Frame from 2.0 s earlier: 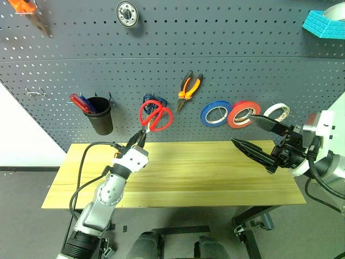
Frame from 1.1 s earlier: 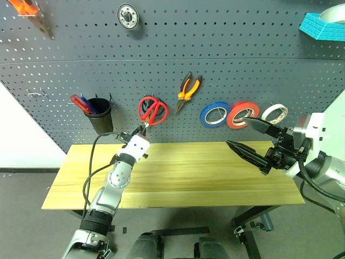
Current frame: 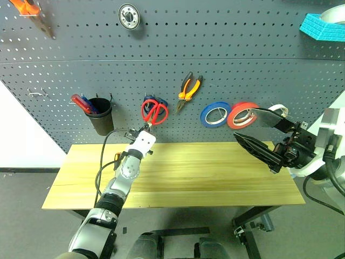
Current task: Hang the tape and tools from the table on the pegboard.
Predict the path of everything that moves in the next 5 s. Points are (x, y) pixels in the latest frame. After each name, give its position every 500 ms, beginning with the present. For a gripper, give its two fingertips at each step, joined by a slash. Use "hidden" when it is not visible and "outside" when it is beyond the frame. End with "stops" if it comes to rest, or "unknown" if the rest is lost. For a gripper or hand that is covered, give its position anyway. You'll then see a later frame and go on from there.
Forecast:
red-handled scissors: (154, 114) (153, 115) (153, 116) (153, 116) (150, 110) (147, 103) (145, 101) (145, 99) (146, 99) (149, 101) (151, 106)
orange and black screwdriver: (116, 169) (116, 169) (116, 169) (116, 169) (114, 163) (111, 160) hidden (108, 158) (110, 158) (134, 156) (158, 143)
left gripper: (146, 124)/(150, 125) (133, 140)/(143, 145) (121, 157)/(137, 166) (102, 156)/(121, 156) (101, 154)/(118, 155) (101, 152)/(117, 153) (102, 151)/(121, 152) (102, 152)/(114, 154) (107, 153)/(112, 154) (132, 151)/(137, 153) (156, 140)/(162, 143)
right gripper: (233, 133)/(249, 108) (232, 134)/(248, 109) (231, 135)/(247, 110) (229, 141)/(245, 117) (226, 156)/(238, 134) (225, 163)/(236, 141) (229, 168)/(240, 145) (229, 168)/(240, 144) (226, 165)/(237, 142) (221, 155)/(234, 134) (218, 145)/(232, 125)

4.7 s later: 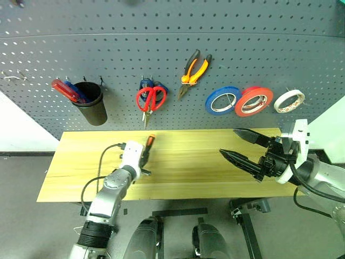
red-handled scissors: (150, 101) (152, 109) (156, 112) (158, 113) (156, 114) (151, 109) (148, 104) (147, 103) (147, 103) (151, 107) (153, 111)
orange and black screwdriver: (145, 154) (167, 135) (156, 93) (119, 59) (103, 53) (98, 50) (84, 54) (81, 89) (90, 88) hidden (107, 101)
left gripper: (143, 151)/(149, 153) (165, 132)/(170, 136) (153, 92)/(160, 96) (114, 59)/(124, 63) (97, 53)/(107, 56) (93, 50)/(104, 53) (79, 54)/(90, 56) (56, 56)/(82, 60) (58, 50)/(94, 58) (91, 22)/(132, 43) (143, 66)/(170, 91)
right gripper: (219, 150)/(233, 129) (218, 142)/(232, 121) (222, 132)/(236, 110) (226, 127)/(241, 105) (235, 134)/(248, 112) (242, 145)/(254, 123) (243, 149)/(256, 128) (246, 145)/(258, 123) (247, 135)/(260, 113) (246, 124)/(260, 101) (243, 128)/(259, 109)

